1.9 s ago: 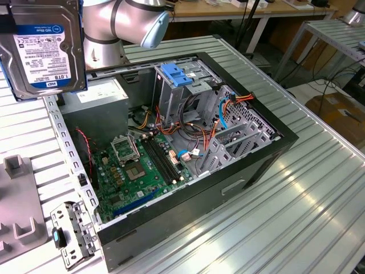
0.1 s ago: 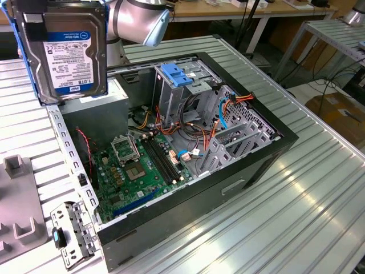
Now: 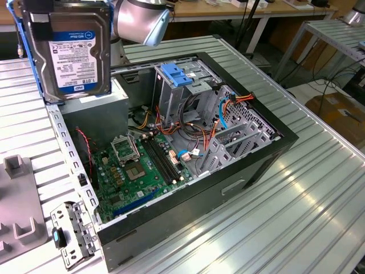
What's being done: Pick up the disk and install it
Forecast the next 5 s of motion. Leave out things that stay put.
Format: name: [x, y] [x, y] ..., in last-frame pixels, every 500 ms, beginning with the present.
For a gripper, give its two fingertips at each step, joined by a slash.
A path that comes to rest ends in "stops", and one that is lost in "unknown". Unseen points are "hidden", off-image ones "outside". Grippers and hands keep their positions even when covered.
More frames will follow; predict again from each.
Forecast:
hard disk in blue caddy: [66, 52] [77, 51] [92, 49] [105, 48] [116, 48] [123, 47] [123, 47] [124, 48] [125, 49] [127, 52] [130, 55]
gripper: [43, 31]/[48, 42] [56, 30]/[60, 41] [68, 29]/[73, 40] [85, 28]/[91, 38] [95, 28]/[101, 38] [103, 28]/[110, 37] [104, 28]/[110, 37] [104, 28]/[111, 38] [105, 29]/[111, 38] [107, 31]/[113, 41] [109, 35]/[116, 45]

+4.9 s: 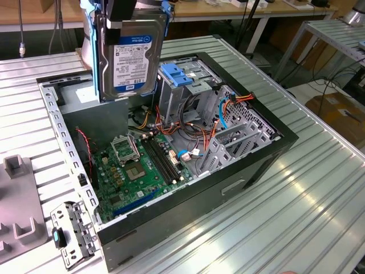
hard disk in blue caddy: [129, 54] [137, 56] [145, 58] [153, 59] [161, 61] [164, 62] [164, 62] [166, 63] [170, 68] [175, 73] [179, 77]
gripper: [109, 34]/[115, 44] [114, 40]/[121, 50] [121, 43]/[129, 54] [139, 43]/[146, 53] [147, 42]/[155, 52] [148, 42]/[156, 52] [148, 42]/[156, 52] [148, 43]/[156, 52] [150, 44]/[158, 54] [156, 52]/[165, 62] [163, 59]/[172, 70]

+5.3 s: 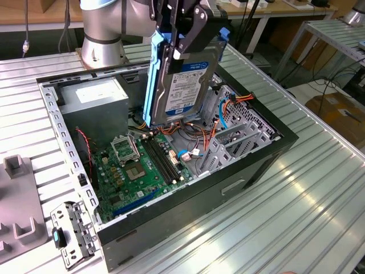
hard disk in blue caddy: [182, 80] [191, 78] [201, 77] [206, 78] [211, 80] [216, 82] [220, 84] [227, 84] [234, 82] [239, 83] [241, 86]
gripper: [167, 60]/[176, 71] [178, 59]/[188, 70] [190, 57]/[199, 67] [193, 57]/[203, 67] [196, 61]/[205, 71] [201, 67]/[212, 78] [209, 68]/[219, 78] [220, 66]/[230, 76] [230, 64]/[241, 74] [231, 65]/[242, 75] [233, 67]/[243, 77]

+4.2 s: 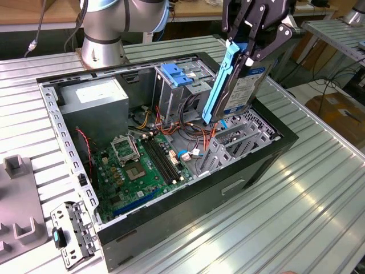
hard disk in blue caddy: [237, 82] [240, 85] [242, 88] [244, 91] [247, 94] [247, 99] [248, 103] [248, 105] [247, 106] [246, 108] [245, 109]
gripper: [231, 64]/[241, 74] [232, 65]/[242, 75] [234, 69]/[244, 79] [238, 74]/[249, 84] [243, 76]/[254, 86] [244, 81]/[254, 91] [245, 86]/[256, 96] [245, 88]/[255, 98] [244, 90]/[254, 100] [243, 92]/[253, 101] [242, 93]/[252, 103]

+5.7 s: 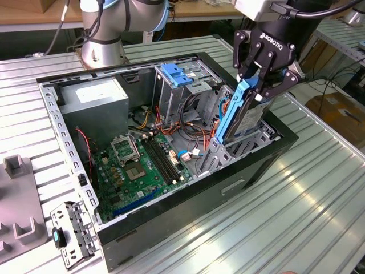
hard disk in blue caddy: [244, 111] [243, 113] [242, 115] [241, 117] [240, 119] [239, 121] [238, 123] [237, 126] [235, 128] [233, 132] [228, 145]
gripper: [241, 95]/[251, 105] [241, 96]/[250, 106] [239, 98]/[249, 108] [238, 101]/[248, 111] [237, 103]/[246, 113] [235, 107]/[245, 116] [234, 109]/[243, 119] [233, 112]/[242, 121] [233, 112]/[242, 122] [233, 112]/[242, 122] [230, 112]/[243, 126]

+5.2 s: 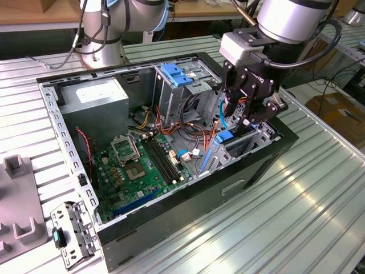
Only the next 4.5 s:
gripper: [230, 115]/[241, 127] [231, 122]/[236, 128] [233, 126]/[233, 127] [233, 127]/[233, 127] [233, 127]/[233, 127] [233, 127]/[233, 127] [237, 125]/[237, 125] [240, 124]/[240, 124] [241, 122]/[241, 123] [246, 120]/[246, 120]

